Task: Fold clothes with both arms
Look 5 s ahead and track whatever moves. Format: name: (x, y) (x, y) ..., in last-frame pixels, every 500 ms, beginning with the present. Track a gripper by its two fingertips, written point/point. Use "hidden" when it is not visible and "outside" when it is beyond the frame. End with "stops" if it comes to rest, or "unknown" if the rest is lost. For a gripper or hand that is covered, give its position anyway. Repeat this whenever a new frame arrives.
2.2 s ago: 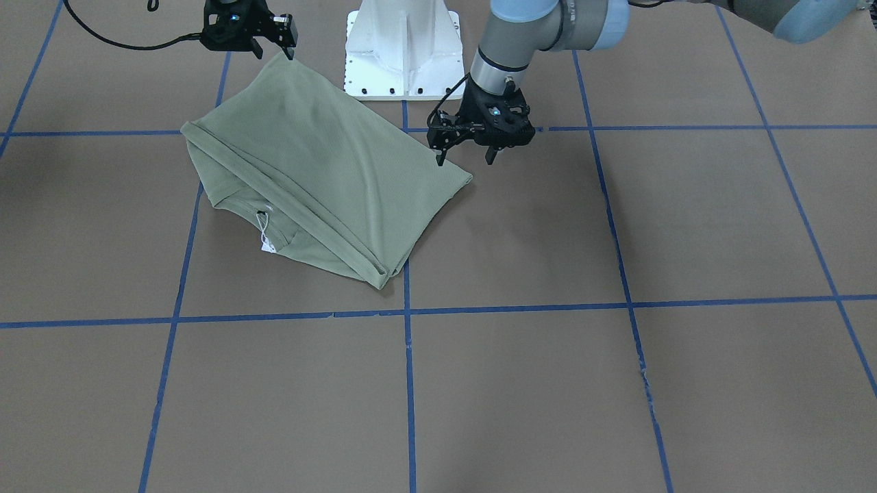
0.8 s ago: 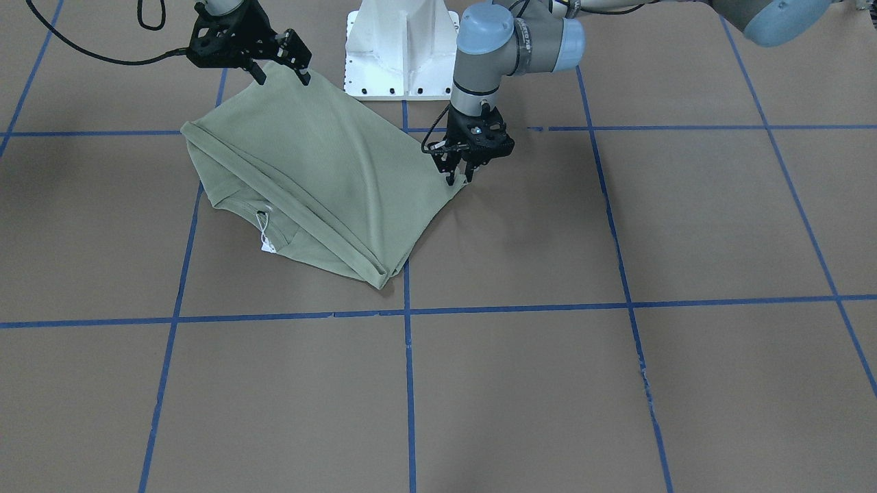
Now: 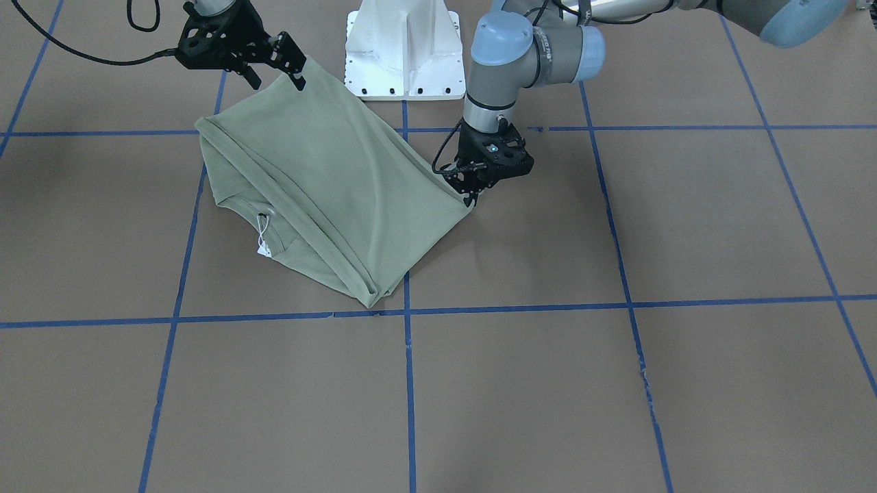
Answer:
green shirt: (326, 190) (361, 229) (381, 257) (392, 278) stops
robot's left gripper: (471, 206)/(469, 206) (495, 283)/(493, 283) (496, 371)/(494, 372) (481, 403)/(478, 403) (526, 404)/(486, 402) (565, 339)/(509, 333) (566, 310)/(509, 303) (566, 309)/(510, 302) (562, 307)/(506, 300) (556, 306)/(499, 298) (554, 305)/(497, 297)
robot's right gripper: (302, 89)/(261, 89) (299, 92)/(259, 92) (305, 93)/(264, 94) (314, 105)/(273, 105) (333, 138)/(289, 137) (357, 165)/(312, 164) (345, 168)/(300, 170) (346, 163)/(302, 166) (340, 165)/(296, 170) (315, 178)/(269, 182) (292, 177)/(245, 182)

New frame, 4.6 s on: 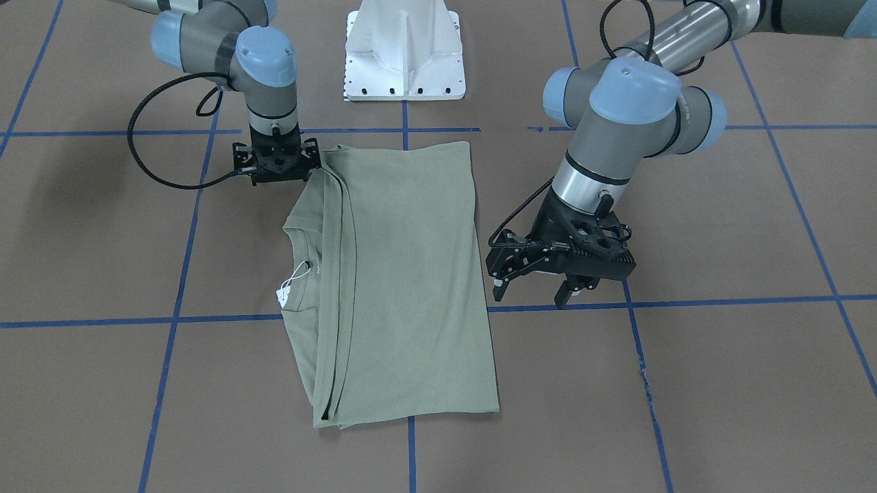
robot's right gripper: (302, 179)/(257, 183) (304, 181)/(256, 187) (345, 182)/(300, 190) (349, 180)/(309, 187) (349, 190)/(329, 195) (348, 192)/(332, 196) (334, 195)/(334, 195) (319, 190)/(319, 190) (302, 188)/(293, 190) (339, 185)/(297, 195) (359, 200)/(319, 209)

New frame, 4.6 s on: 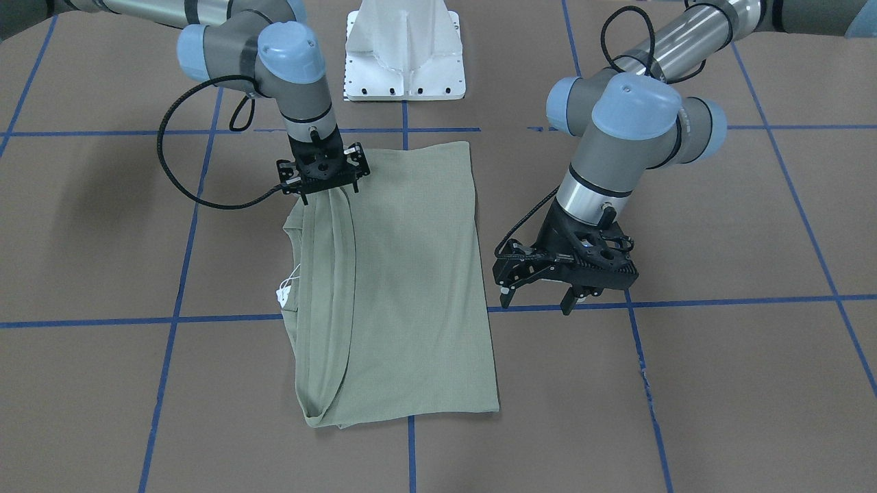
robot's right gripper: (351, 190)/(306, 201) (354, 204)/(322, 211) (346, 209)/(333, 213) (354, 207)/(341, 210) (355, 203)/(343, 207) (352, 204)/(342, 207) (344, 206)/(344, 206) (330, 213)/(330, 213) (291, 210)/(290, 210) (303, 202)/(269, 210) (334, 201)/(285, 213)

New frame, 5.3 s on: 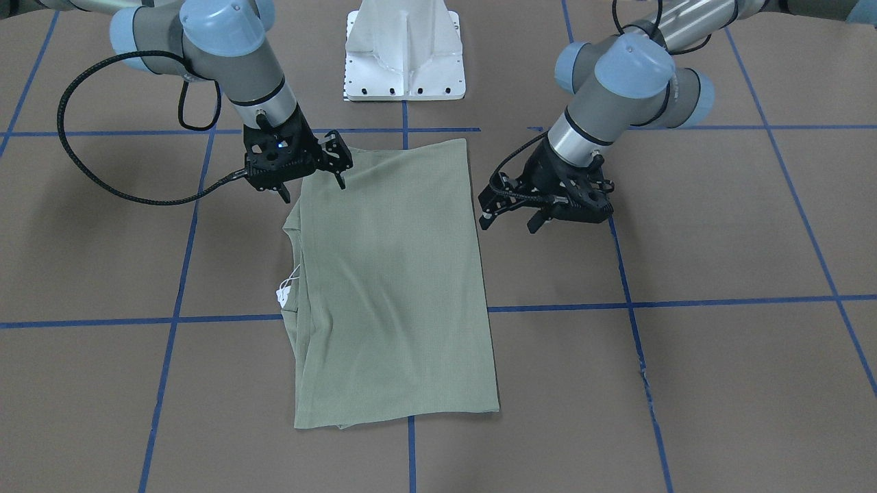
robot's left gripper: (529, 234)/(484, 230) (480, 170)/(443, 174) (472, 156)/(440, 164) (472, 158)/(446, 165) (469, 149)/(446, 156) (467, 144)/(444, 151) (467, 146)/(446, 153) (459, 149)/(453, 151) (450, 137)/(449, 138) stops
robot's right gripper: (341, 188)/(291, 201) (347, 169)/(296, 182) (349, 166)/(299, 178) (349, 166)/(300, 178) (349, 166)/(299, 178) (349, 166)/(299, 178) (348, 166)/(299, 178) (347, 167)/(297, 179) (354, 158)/(307, 161) (359, 146)/(319, 138) (351, 153)/(316, 139)

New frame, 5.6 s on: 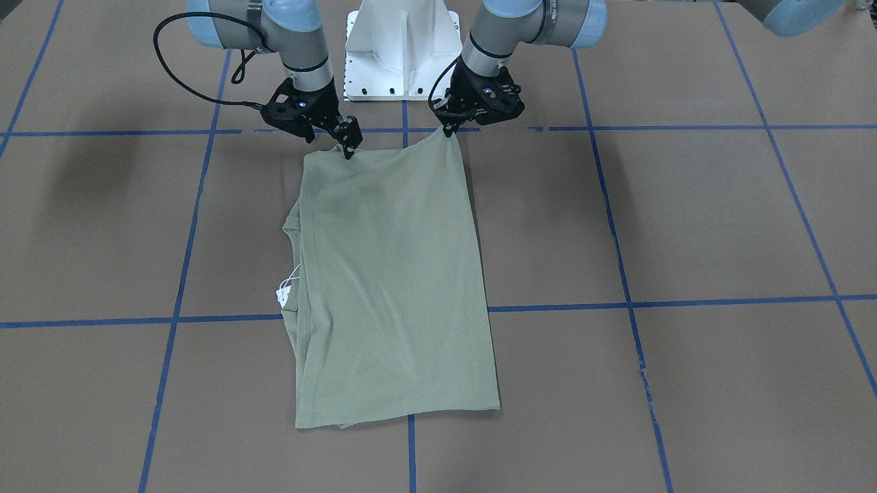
green shirt: (389, 283) (389, 283) (389, 283) (388, 282) (389, 272) (391, 254) (393, 235) (395, 224) (396, 232) (397, 258) (398, 263)
robot's left gripper: (449, 135)/(448, 135) (449, 136)/(448, 136) (449, 136)/(448, 136) (449, 136)/(448, 136) (449, 135)/(448, 135) (449, 133)/(448, 134) (457, 108)/(455, 108) (454, 72)/(453, 72) (462, 108)/(461, 109) (472, 186)/(470, 187) (484, 249)/(482, 249)
robot's right gripper: (347, 158)/(311, 143) (345, 159)/(309, 144) (345, 161)/(309, 146) (340, 162)/(316, 151) (335, 157)/(327, 154) (345, 149)/(344, 149) (343, 119)/(341, 119) (346, 82)/(345, 82) (345, 135)/(344, 134) (345, 227)/(343, 226) (347, 282)/(346, 282)

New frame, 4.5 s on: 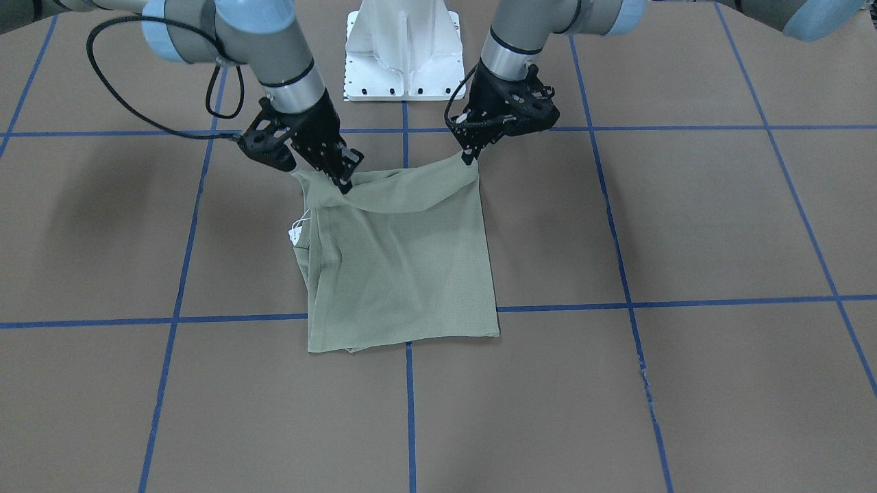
robot's left gripper: (472, 188)/(470, 188) (484, 250)/(483, 250) (510, 299)/(492, 308) (570, 317)/(525, 335) (759, 345)/(701, 349) outside outside outside outside outside outside
robot's right gripper: (345, 228)/(343, 228) (347, 283)/(346, 282) (350, 312)/(339, 306) (325, 345)/(284, 326) (131, 389)/(70, 380) outside outside outside outside outside outside

